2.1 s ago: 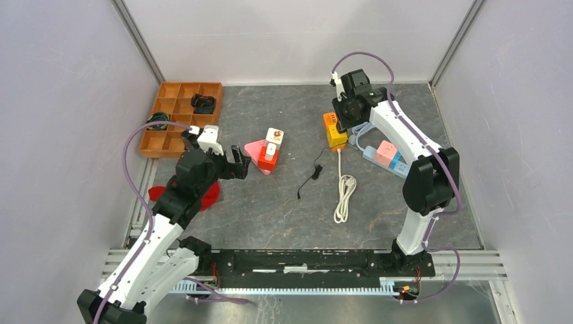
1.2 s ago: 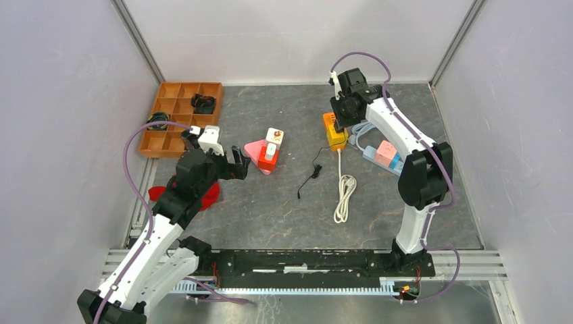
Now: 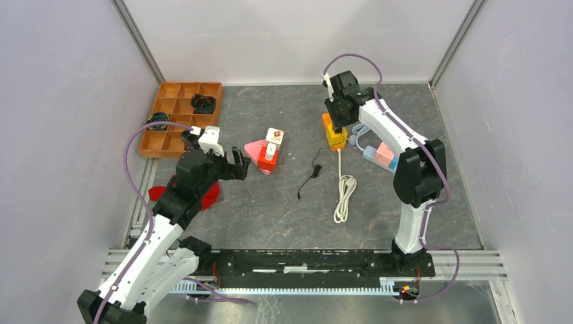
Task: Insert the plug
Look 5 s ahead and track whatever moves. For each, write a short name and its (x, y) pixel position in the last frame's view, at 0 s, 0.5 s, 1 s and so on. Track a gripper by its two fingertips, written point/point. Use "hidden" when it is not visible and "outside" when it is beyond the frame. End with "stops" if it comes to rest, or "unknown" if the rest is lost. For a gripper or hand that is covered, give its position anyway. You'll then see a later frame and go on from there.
light blue charger plug: hidden hidden hidden (423, 203) (423, 203) (422, 203) (419, 201) (416, 199) (386, 186) (344, 174) (313, 174)
robot's left gripper: (224, 154)/(249, 158) (224, 154)/(249, 158) (224, 154)/(249, 158) (224, 154)/(248, 157) (223, 153)/(248, 157) (225, 155)/(249, 159) (225, 155)/(249, 159) (222, 154)/(247, 158) (223, 158)/(247, 160) (241, 152)/(261, 155) (265, 154)/(279, 155)
robot's right gripper: (336, 127)/(342, 125) (336, 127)/(342, 125) (328, 126)/(346, 120) (358, 123)/(384, 122) (408, 151)/(429, 163) (422, 179)/(437, 196) (415, 187)/(428, 205) (413, 195)/(421, 204) (386, 181)/(395, 187) (341, 174)/(350, 172) (310, 182)/(315, 173)

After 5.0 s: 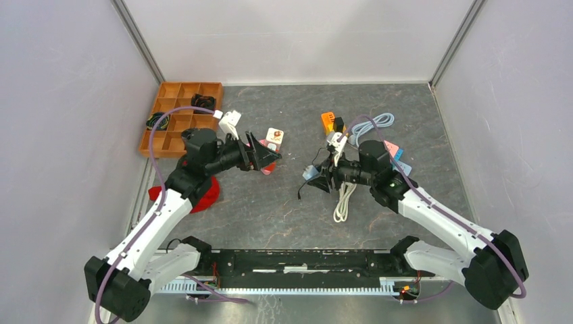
light blue charger plug: (311, 174) (293, 167) (286, 171) (285, 174) (286, 164) (281, 155) (280, 150) (279, 155) (279, 159) (279, 159) (283, 159)
robot's left gripper: (267, 155)/(281, 155) (277, 160)/(288, 159) (281, 167)/(290, 164) (285, 169)/(288, 168) (283, 158)/(285, 158) (274, 149)/(277, 150) (275, 144)/(276, 146) (274, 148)/(274, 151) (274, 153)/(274, 156) stops
robot's right gripper: (308, 181)/(312, 171) (290, 174)/(294, 163) (284, 176)/(287, 165) (283, 181)/(286, 168) (292, 172)/(305, 150) (303, 167)/(311, 157) (303, 162)/(304, 148) (294, 167)/(292, 152) (281, 161)/(279, 149) (279, 161)/(277, 155) (283, 161)/(281, 157)

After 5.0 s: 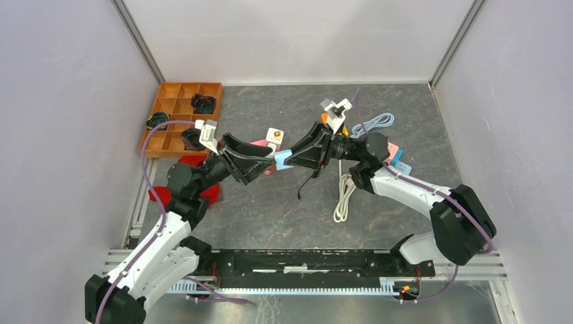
light blue charger plug: (284, 159) (312, 123) (359, 130) hidden hidden (390, 143) stops
robot's left gripper: (271, 148)/(275, 159) (253, 148)/(269, 159) (246, 157)/(265, 168) (247, 158)/(266, 168) (248, 159)/(267, 169) stops
robot's right gripper: (284, 159)/(283, 154) (313, 123)/(315, 118) (361, 127)/(366, 122) (388, 141)/(390, 134) (392, 140)/(394, 134) (390, 146)/(392, 140) stops

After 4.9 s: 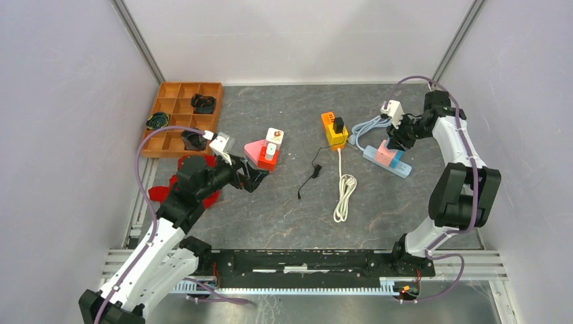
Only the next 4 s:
robot's left gripper: (249, 160)/(268, 170) (254, 162)/(271, 172) (256, 163)/(273, 173) (257, 163)/(274, 173) (257, 163)/(273, 174) (258, 164)/(274, 174) (253, 160)/(271, 168) (238, 142)/(260, 144) (233, 137)/(257, 138)
robot's right gripper: (387, 148)/(390, 142) (387, 148)/(389, 143) (386, 148)/(389, 143) (386, 147)/(389, 142) (385, 149)/(387, 144) (385, 146)/(387, 141) (376, 152)/(387, 134) (371, 110)/(393, 95) (352, 147)/(373, 139)

